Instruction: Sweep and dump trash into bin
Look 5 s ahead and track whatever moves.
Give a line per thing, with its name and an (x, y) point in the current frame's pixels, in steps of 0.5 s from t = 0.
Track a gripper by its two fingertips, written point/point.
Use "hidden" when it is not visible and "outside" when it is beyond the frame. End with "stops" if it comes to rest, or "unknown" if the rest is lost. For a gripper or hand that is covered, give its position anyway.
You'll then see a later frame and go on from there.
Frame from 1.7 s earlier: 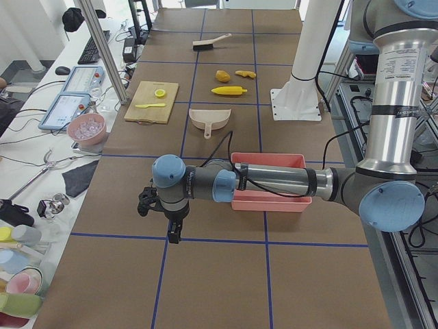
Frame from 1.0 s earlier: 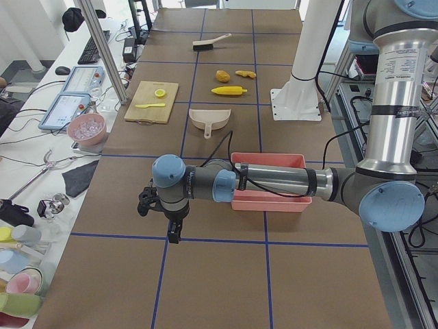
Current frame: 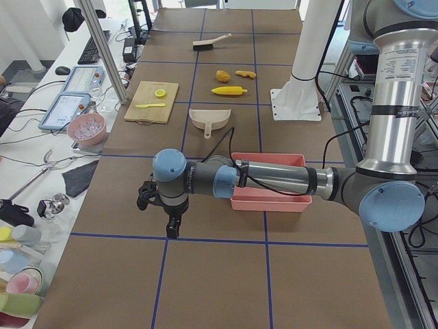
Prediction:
hand brush with black bristles: (208, 43) (208, 43) (208, 43) (208, 43) (208, 43) (208, 43) (208, 43) (206, 42) (204, 40) (201, 36) (200, 33)
robot's left gripper: (176, 235)/(182, 212) (175, 220)/(181, 197) (167, 186)/(176, 166) (166, 155)/(180, 140) (168, 138)/(187, 129) (174, 131)/(193, 123) (182, 128)/(201, 123) (192, 126)/(209, 123) (200, 125)/(217, 123) (204, 130)/(221, 129) (205, 134)/(222, 133)
robot's right gripper: (226, 5)/outside (225, 10)/(224, 4) (223, 24)/(223, 17) (225, 33)/(223, 26) (223, 40)/(221, 33) (224, 43)/(222, 36) (224, 43)/(223, 39) (223, 43)/(223, 41) (221, 41)/(220, 39) (218, 38)/(218, 36) (218, 36)/(217, 35)

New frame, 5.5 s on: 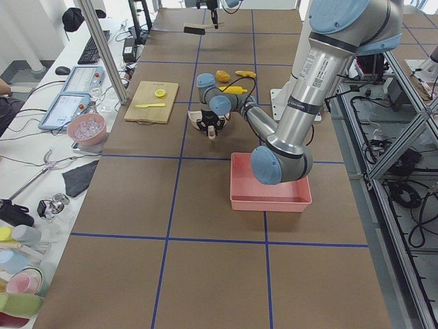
beige dustpan: (208, 121) (205, 121) (203, 115) (203, 110) (209, 108) (218, 107) (226, 106) stops
hand brush with black bristles: (198, 29) (200, 23) (203, 17) (212, 14) (221, 20) (228, 30) (234, 40) (238, 48) (241, 55) (243, 62) (249, 63)
robot's left gripper: (207, 135)/(218, 134) (204, 135)/(210, 135) (201, 131)/(207, 131) (203, 123)/(209, 123) (210, 117)/(216, 117) (220, 116)/(226, 116) (224, 118)/(229, 118) stops
robot's right gripper: (216, 31)/(216, 30) (217, 25)/(218, 24) (219, 20)/(220, 20) (232, 16)/(234, 16) (246, 12)/(248, 12) (253, 20)/(254, 20) (253, 35)/(254, 34) (249, 52)/(250, 51) (248, 60)/(249, 59) (257, 63)/(259, 62) (267, 60)/(267, 60)

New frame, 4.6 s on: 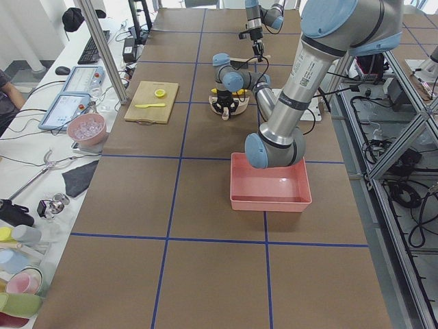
hand brush with black bristles: (244, 62) (250, 63) (256, 63) (256, 65) (255, 67) (255, 70) (252, 74) (250, 79) (247, 83) (244, 84) (245, 80)
robot's right gripper: (259, 63)/(260, 63) (267, 60)/(268, 59) (275, 62)/(275, 61) (274, 63)/(274, 62) (273, 66)/(273, 65) (272, 69)/(272, 69) (268, 76)/(269, 75) (264, 81)/(265, 81) (263, 84)/(263, 83) (258, 84)/(259, 83) (255, 77)/(255, 77)

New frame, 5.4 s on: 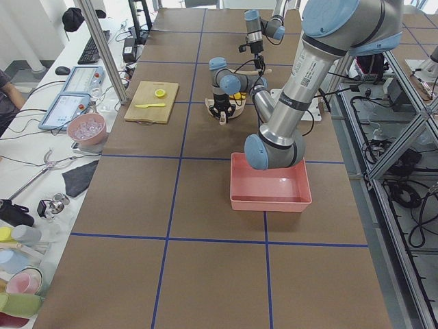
hand brush with black bristles: (246, 77) (249, 82) (248, 86) (245, 89) (241, 90) (237, 91) (234, 92) (231, 93) (230, 94) (226, 92) (220, 84)
yellow corn cob: (228, 93) (228, 93) (227, 94) (225, 96) (222, 97) (218, 98) (214, 99) (211, 100) (209, 100) stops
ginger root: (236, 92) (236, 92) (235, 93) (234, 95) (231, 97) (228, 99) (226, 100) hidden hidden hidden hidden
robot's right gripper: (260, 76)/(261, 76) (266, 81)/(267, 80) (265, 85)/(266, 84) (261, 88)/(262, 87) (255, 91)/(257, 90) (252, 93)/(254, 93) (250, 97)/(251, 96) (249, 99)/(250, 98) (248, 100)/(249, 99) (246, 102)/(247, 101) (242, 89)/(243, 88)

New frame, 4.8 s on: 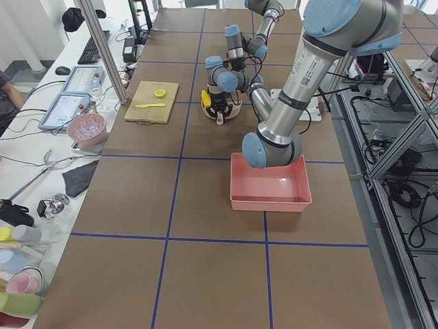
hand brush with black bristles: (222, 88) (218, 75) (218, 64) (230, 57) (232, 63) (233, 71) (233, 77) (230, 82) (228, 86) (225, 91) (225, 92)
robot's right gripper: (243, 95)/(244, 94) (236, 75)/(238, 74) (235, 61)/(236, 60) (248, 56)/(249, 55) (255, 64)/(255, 63) (250, 72)/(250, 71) (246, 77)/(246, 76) (247, 82)/(248, 81) (246, 88)/(247, 86) (245, 91)/(245, 89) (245, 92)/(245, 90)

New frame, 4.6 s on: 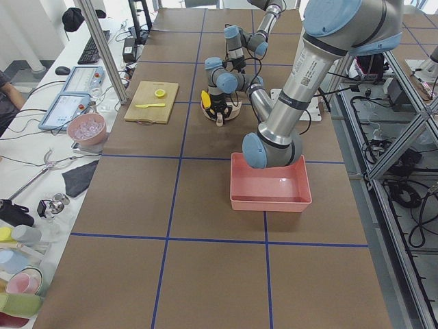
hand brush with black bristles: (225, 91) (225, 92) (225, 92) (226, 93) (227, 94) (227, 95) (227, 94) (227, 92) (228, 89) (229, 86) (230, 83)
robot's left gripper: (218, 124)/(224, 124) (218, 124)/(224, 124) (218, 124)/(224, 124) (218, 124)/(224, 124) (217, 123)/(223, 122) (216, 121)/(222, 121) (216, 121)/(222, 121) (215, 120)/(221, 120) (214, 117)/(220, 118) (213, 115)/(219, 115) (213, 112)/(218, 112)

